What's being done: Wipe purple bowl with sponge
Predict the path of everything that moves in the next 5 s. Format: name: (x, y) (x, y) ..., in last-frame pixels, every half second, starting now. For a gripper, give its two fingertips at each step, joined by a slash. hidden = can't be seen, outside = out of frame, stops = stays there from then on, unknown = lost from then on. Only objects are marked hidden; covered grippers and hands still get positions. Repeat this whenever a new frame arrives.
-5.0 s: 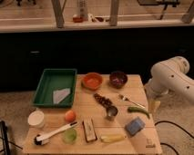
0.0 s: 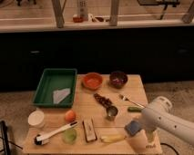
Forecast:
blue sponge: (135, 126) (135, 126) (135, 126) (134, 125) (133, 125) (133, 126) (133, 126) (134, 129) (135, 130) (138, 122) (137, 118)
robot's right gripper: (150, 142)/(136, 121) (150, 143)/(135, 123) (150, 144)/(135, 124) (149, 144)/(134, 124) (149, 143)/(134, 124) (148, 143)/(132, 124) (144, 140)/(132, 126) (138, 134)/(136, 131) (138, 133)/(137, 132) (142, 124)/(141, 123) (141, 120)/(140, 119)

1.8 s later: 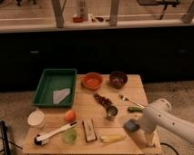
blue sponge: (133, 125) (133, 126) (132, 125) (134, 128) (135, 129) (137, 125) (138, 119) (137, 116) (135, 112) (134, 108) (133, 104)
robot's right gripper: (149, 143)/(134, 124) (148, 143)/(133, 124) (146, 142)/(131, 124) (140, 136)/(134, 129) (138, 133)/(137, 132) (141, 128)/(140, 127) (141, 121)/(140, 120) (140, 118)/(139, 117) (141, 112)/(140, 111) (140, 108)/(139, 107) (140, 104)/(139, 102)

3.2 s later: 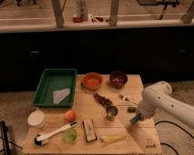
blue sponge: (137, 118) (136, 114) (135, 110) (134, 106) (132, 103) (131, 99) (130, 95) (129, 91) (127, 87) (126, 83) (125, 80)
robot's right gripper: (141, 120)/(140, 119) (141, 116)/(140, 115) (140, 110)/(139, 109) (140, 106)/(139, 105) (140, 102)/(139, 101) (139, 98)/(138, 97) (138, 94)/(137, 93) (135, 90)/(134, 89) (134, 86)/(133, 85) (132, 83)/(131, 82) (130, 81)/(129, 80)

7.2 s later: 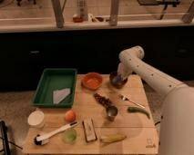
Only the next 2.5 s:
blue sponge: (118, 79) (116, 79) (117, 79) (119, 77) (120, 76) (120, 75)

